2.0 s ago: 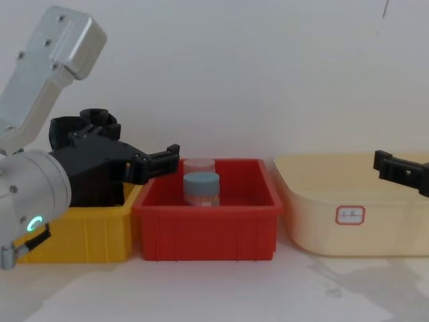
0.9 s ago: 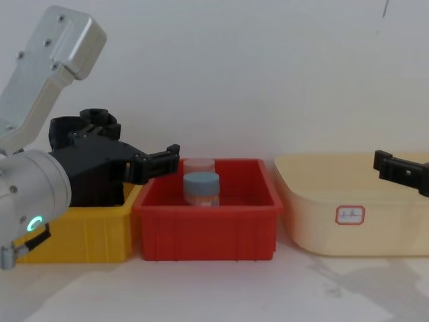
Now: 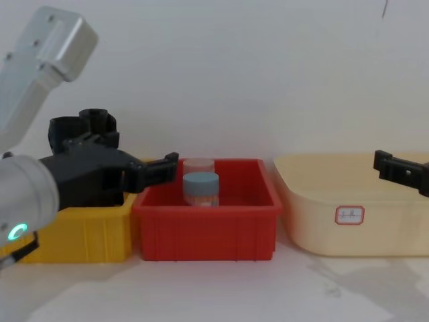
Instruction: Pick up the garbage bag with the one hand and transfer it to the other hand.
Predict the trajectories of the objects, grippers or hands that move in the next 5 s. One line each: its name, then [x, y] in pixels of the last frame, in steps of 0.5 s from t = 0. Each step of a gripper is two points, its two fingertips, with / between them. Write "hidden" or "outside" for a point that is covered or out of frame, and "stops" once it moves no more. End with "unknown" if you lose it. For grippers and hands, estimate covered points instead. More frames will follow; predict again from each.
black garbage bag roll: [74, 180] [74, 180] [74, 180] [74, 180] [74, 180] [74, 180] [90, 172] [115, 123] [156, 75] [203, 70] [228, 72]
robot's left gripper: [122, 137]/[178, 159] [72, 155]/[132, 172] [20, 154]/[80, 166] [27, 158]/[82, 167] [50, 160]/[100, 168] [63, 149]/[104, 159] [90, 137]/[115, 146] [121, 90]/[142, 100] [160, 35]/[180, 43] [203, 31]/[224, 34] [226, 28]/[247, 28]
robot's right gripper: [376, 153]/outside [376, 153]/outside [376, 153]/outside [376, 153]/outside [376, 153]/outside [376, 153]/outside [376, 153]/outside [365, 140]/[424, 129] [332, 126]/[383, 107] [278, 124]/[320, 100] [240, 111]/[281, 89]

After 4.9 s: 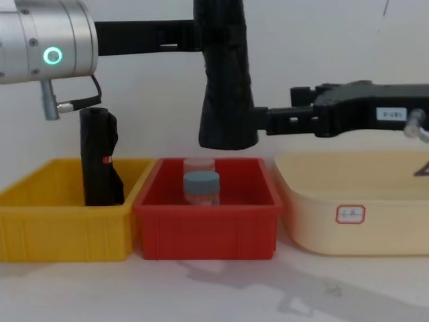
black garbage bag roll: [226, 72] [234, 71] [243, 70] [251, 68] [256, 68] [259, 68] [254, 68] [262, 59] [279, 50] [302, 52] [330, 121]
robot's left gripper: [223, 29]/[244, 30] [236, 22]/[258, 21] [244, 19]/[266, 17] [252, 20]/[274, 18] [261, 23]/[283, 21] [263, 22]/[285, 19] [256, 23]/[293, 19] [250, 20]/[300, 12] [225, 10]/[275, 1] [179, 4]/outside [134, 23]/[189, 25]
robot's right gripper: [245, 113]/[286, 91] [224, 104]/[267, 85] [218, 112]/[262, 94] [226, 110]/[270, 92] [228, 96]/[265, 84] [232, 87]/[256, 81] [228, 85]/[252, 81] [234, 77]/[258, 73] [257, 68]/[280, 64] [280, 71]/[303, 65] [303, 82]/[327, 74]

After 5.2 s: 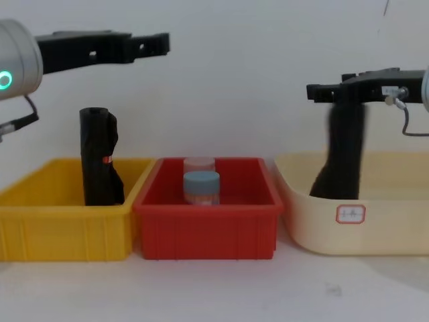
black garbage bag roll: [343, 161] [382, 197] [390, 205] stops
jar with blue lid: [202, 203] [202, 203] [202, 203] [202, 203] [202, 203] [202, 203] [202, 203] [202, 203] [199, 202] [197, 190] [210, 136]
robot's left gripper: [116, 35]/[170, 40] [91, 53]/[146, 61] [84, 57]/[139, 66] [82, 58]/[137, 67] stops
robot's right gripper: [307, 87]/[338, 76] [301, 88]/[343, 74] [291, 92]/[332, 76] [248, 103]/[285, 87] [203, 124]/[238, 107] [188, 146]/[221, 127] [177, 163]/[210, 141] [173, 175]/[205, 152] [174, 189]/[203, 167] [173, 168]/[195, 155] [189, 101]/[213, 96]

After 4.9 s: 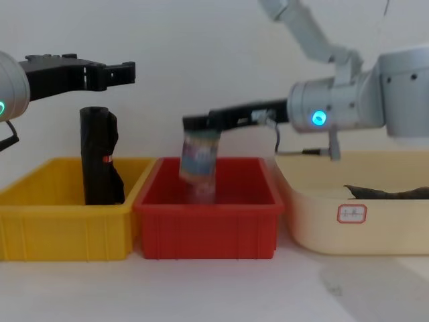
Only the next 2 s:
jar with blue lid: [200, 153] [249, 68] [304, 77] [309, 187] [308, 193]
robot's right gripper: [183, 118]/[207, 111] [236, 34]/[260, 33] [306, 19]/[329, 18] [339, 19]/[374, 18] outside/[382, 1]

